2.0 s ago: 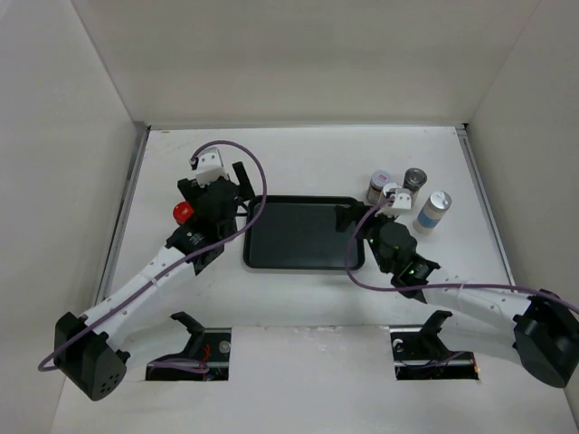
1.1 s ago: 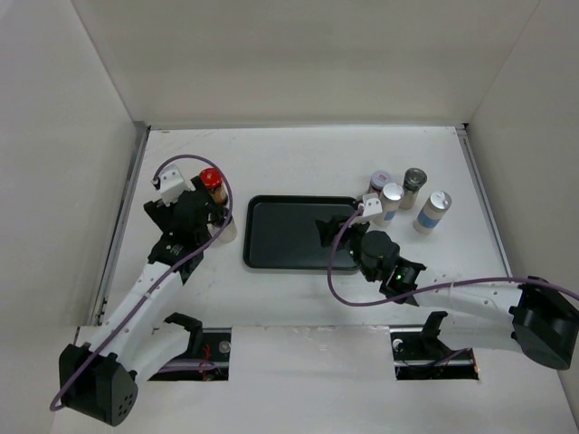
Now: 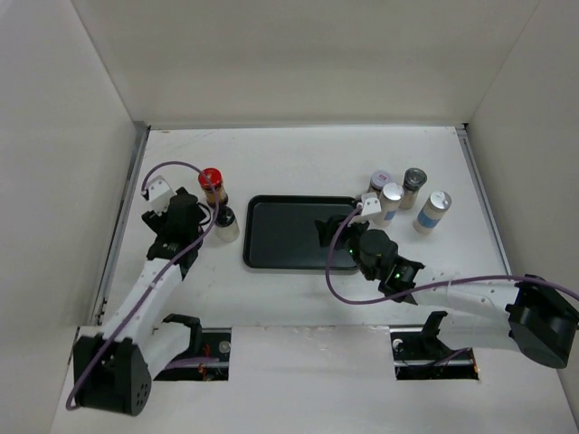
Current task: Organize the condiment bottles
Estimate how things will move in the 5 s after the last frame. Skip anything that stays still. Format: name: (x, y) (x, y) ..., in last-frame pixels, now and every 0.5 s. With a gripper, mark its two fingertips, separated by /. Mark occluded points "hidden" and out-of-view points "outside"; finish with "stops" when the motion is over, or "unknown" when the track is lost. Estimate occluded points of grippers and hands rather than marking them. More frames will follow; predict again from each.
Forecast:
red-lidded sauce jar: hidden (200, 169) hidden hidden (272, 204) stops
silver-capped bottle with blue label: (388, 204) (388, 204) (388, 204) (388, 204) (387, 204) (380, 202) (366, 194) (314, 197) (304, 203) stops
robot's left gripper: (167, 221)/(187, 208) (205, 155)/(230, 145) (263, 187)/(285, 186) (259, 194)/(285, 192) (245, 172)/(278, 165) (230, 201)/(261, 197) (211, 203)/(241, 196) (202, 208)/(232, 198) (202, 209)/(231, 199) (205, 210)/(234, 200) (209, 208)/(238, 199)
robot's right gripper: (316, 219)/(336, 215) (325, 211)/(344, 208) (341, 205)/(360, 205) (340, 203)/(365, 204) (372, 183)/(403, 191) (378, 186)/(408, 193) (370, 177)/(392, 180) (305, 179)/(326, 176) (289, 186)/(315, 182) (351, 153)/(381, 159) (365, 171)/(393, 177)

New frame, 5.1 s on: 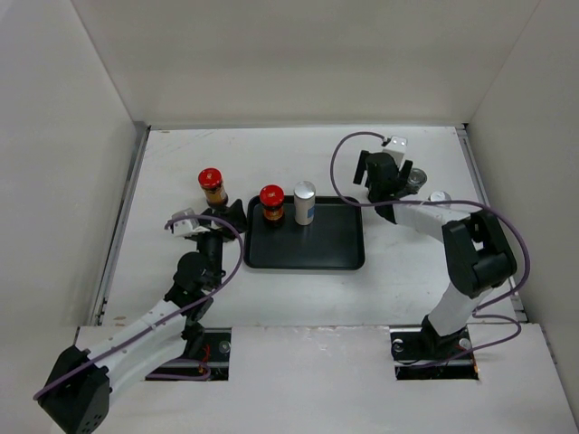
grey-capped spice grinder: (411, 188) (411, 188) (411, 188) (411, 188) (411, 188) (411, 188) (410, 187) (404, 183) (338, 209) (306, 238) (302, 239)
robot's right gripper: (366, 171)/(394, 178) (370, 177)/(391, 182) (324, 189)/(345, 188) (313, 194)/(339, 192) (363, 153)/(392, 161) (405, 164)/(434, 175) (404, 170)/(426, 177) (402, 164)/(424, 171) (324, 201)/(347, 197) (291, 227)/(313, 219) (361, 183)/(394, 188)

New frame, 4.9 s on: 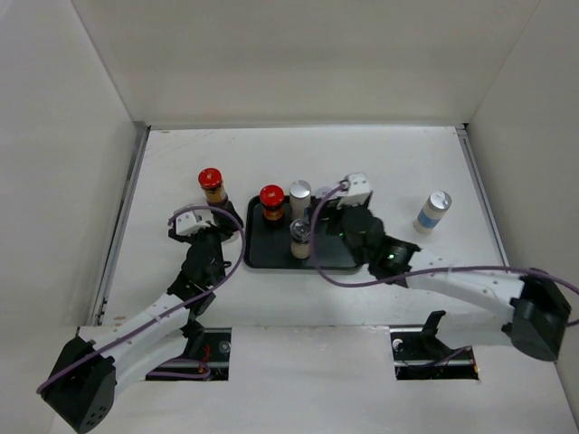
grey-capped spice grinder: (302, 239) (302, 239) (302, 239) (302, 239) (302, 239) (302, 239) (302, 239) (302, 239) (302, 239) (305, 239) (321, 238)
silver-capped bottle with blue label: (432, 212) hidden hidden (371, 206) (357, 220) (347, 237) stops
robot's left gripper: (199, 215)/(229, 201) (215, 214)/(246, 204) (215, 213)/(245, 203) (217, 214)/(246, 205) (215, 210)/(245, 201) (203, 209)/(235, 197) (205, 215)/(237, 207) (216, 218)/(235, 214) (236, 215)/(257, 213) (268, 233)/(288, 236) (286, 230)/(306, 233)
robot's right gripper: (310, 206)/(341, 200) (429, 187)/(458, 204) (431, 191)/(455, 204) (397, 182)/(419, 190) (341, 212)/(363, 211) (334, 226)/(361, 222) (338, 218)/(369, 215) stops

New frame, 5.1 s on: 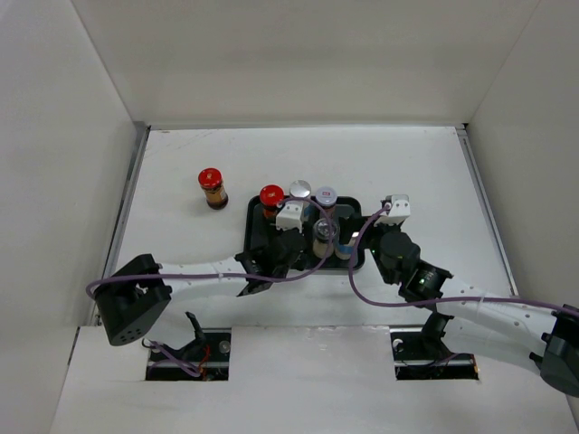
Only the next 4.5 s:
red-lidded sauce jar: (213, 188) (213, 188) (213, 188) hidden hidden (212, 185) hidden (265, 233) stops
robot's left gripper: (289, 232)/(308, 235) (283, 231)/(314, 236) (219, 189)/(251, 178) (200, 185)/(229, 174) (204, 189)/(224, 181) (208, 191)/(231, 184) (253, 222)/(276, 222) (251, 230)/(284, 229) (209, 208)/(242, 196) (199, 194)/(233, 177)
robot's right gripper: (340, 217)/(371, 215) (342, 215)/(372, 214) (342, 217)/(373, 216) (338, 221)/(368, 218) (336, 222)/(366, 220) (335, 222)/(365, 219) (341, 217)/(370, 216) (345, 216)/(375, 216) (341, 223)/(372, 220) (322, 244)/(352, 233)

